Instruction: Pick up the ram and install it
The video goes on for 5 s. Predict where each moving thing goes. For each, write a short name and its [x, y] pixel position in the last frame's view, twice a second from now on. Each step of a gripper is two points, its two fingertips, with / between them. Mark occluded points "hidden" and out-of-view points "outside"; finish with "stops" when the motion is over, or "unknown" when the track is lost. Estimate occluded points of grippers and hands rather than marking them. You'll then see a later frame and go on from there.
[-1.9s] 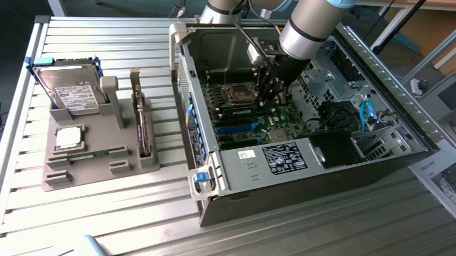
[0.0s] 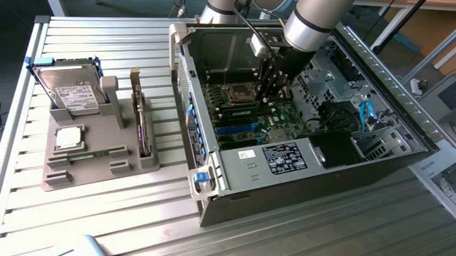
black robot gripper: [260, 106]/[256, 100] [261, 104]/[257, 98] [262, 103]/[258, 97] [264, 101]/[259, 95] [266, 98]/[261, 92] [269, 93]/[264, 86] [270, 91]/[265, 84] [271, 88]/[266, 82] stops

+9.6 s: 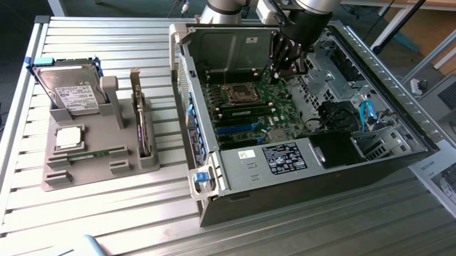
black robot gripper: [273, 83]/[271, 81] [273, 83]/[271, 81] [273, 83]/[271, 81] [273, 83]/[271, 81] [276, 83]/[274, 81] [279, 84]/[277, 81] [282, 84]/[280, 82] [283, 85]/[282, 82] [282, 86]/[281, 84] [282, 88]/[280, 86] [281, 90]/[279, 87]

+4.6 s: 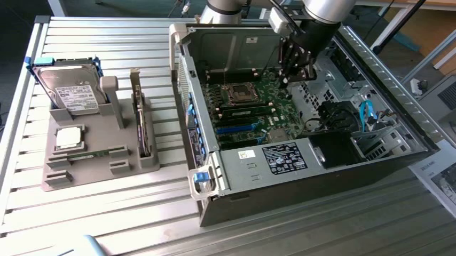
black robot gripper: [281, 88]/[280, 86] [280, 90]/[279, 88] [279, 92]/[278, 90] [278, 95]/[276, 93] [277, 97]/[275, 95] [276, 100]/[274, 97] [275, 101]/[273, 99] [274, 102]/[273, 100] stops

